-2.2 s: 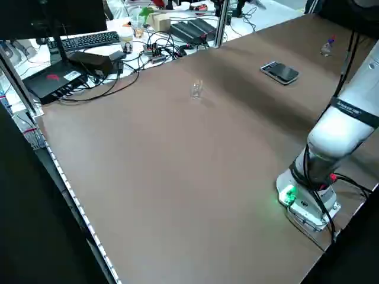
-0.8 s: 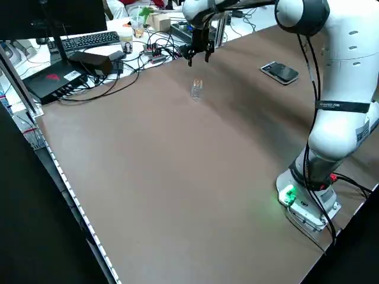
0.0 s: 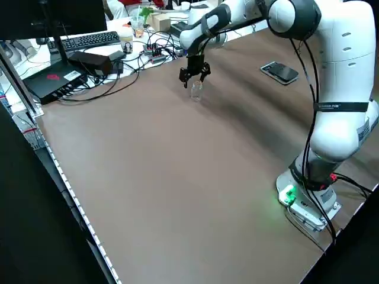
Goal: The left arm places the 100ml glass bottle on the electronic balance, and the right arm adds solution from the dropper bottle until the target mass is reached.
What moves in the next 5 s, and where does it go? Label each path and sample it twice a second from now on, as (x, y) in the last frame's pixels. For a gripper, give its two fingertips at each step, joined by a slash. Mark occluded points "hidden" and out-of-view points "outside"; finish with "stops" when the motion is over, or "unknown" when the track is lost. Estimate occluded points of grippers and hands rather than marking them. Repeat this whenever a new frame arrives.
clear glass bottle: (197, 90) (197, 90) (197, 90) (197, 90) (198, 90) (209, 82) (225, 72) (245, 64) (270, 60) (282, 59) (284, 61)
left gripper: (186, 88)/(201, 82) (188, 87)/(203, 83) (190, 87)/(203, 83) (192, 87)/(203, 83) (193, 86)/(202, 83) (205, 78)/(213, 75) (221, 68)/(229, 65) (242, 59)/(249, 56) (268, 55)/(275, 53) (282, 55)/(288, 52) (283, 57)/(290, 54)

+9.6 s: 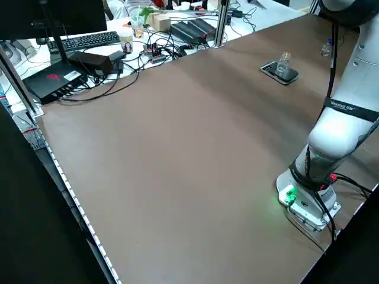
dropper with red bulb: (329, 43) (333, 33) (337, 24) (333, 20) (327, 17) (321, 16) (314, 15) (309, 21) (303, 29) (298, 36) (296, 38)
right gripper: (332, 36)/(335, 38) (335, 26)/(339, 28) (339, 16)/(342, 18) (335, 12)/(338, 14) (329, 9)/(332, 11) (323, 8)/(326, 10) (316, 7)/(320, 9) (311, 13)/(315, 15) (305, 20)/(309, 22) (300, 27)/(304, 29) (299, 30)/(302, 31)

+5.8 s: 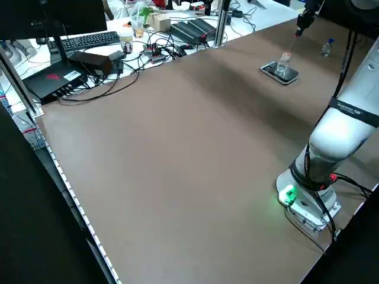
dropper with red bulb: (294, 42) (294, 42) (294, 42) (296, 39) (298, 36) (304, 31) (318, 20) (331, 13) (340, 13) (341, 21) (340, 25)
right gripper: (297, 34)/(300, 36) (297, 34)/(300, 36) (297, 34)/(300, 36) (298, 31)/(302, 33) (300, 28)/(304, 30) (305, 23)/(310, 25) (319, 13)/(323, 15) (332, 6)/(336, 8) (341, 6)/(344, 8) (343, 15)/(346, 17) (342, 18)/(345, 20)

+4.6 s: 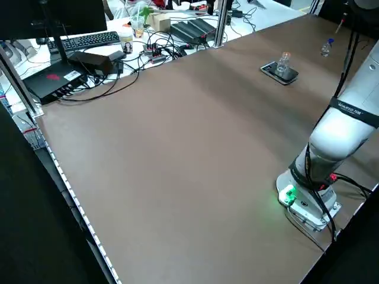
dropper with red bulb: (342, 22) (340, 25) (338, 27) (338, 28) (338, 28) (338, 28) (338, 28) (337, 29) (336, 30) (336, 31) (335, 33)
right gripper: (343, 17)/(346, 18) (342, 18)/(345, 20) (340, 20)/(343, 22) (340, 20)/(343, 22) (340, 21)/(343, 22) (340, 21)/(343, 22) (340, 21)/(343, 23) (339, 22)/(342, 24) (338, 22)/(341, 24) (337, 24)/(340, 26) (337, 25)/(340, 27)

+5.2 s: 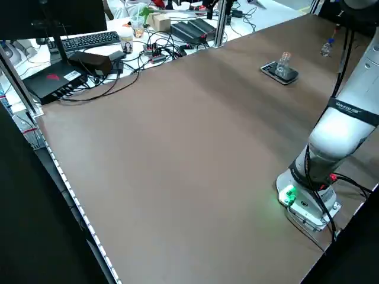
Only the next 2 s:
dropper with red bulb: (335, 33) (332, 38) (330, 43) stops
right gripper: (336, 26)/(339, 28) (336, 27)/(340, 30) (335, 29)/(340, 32) (339, 20)/(345, 23) (343, 13)/(349, 16)

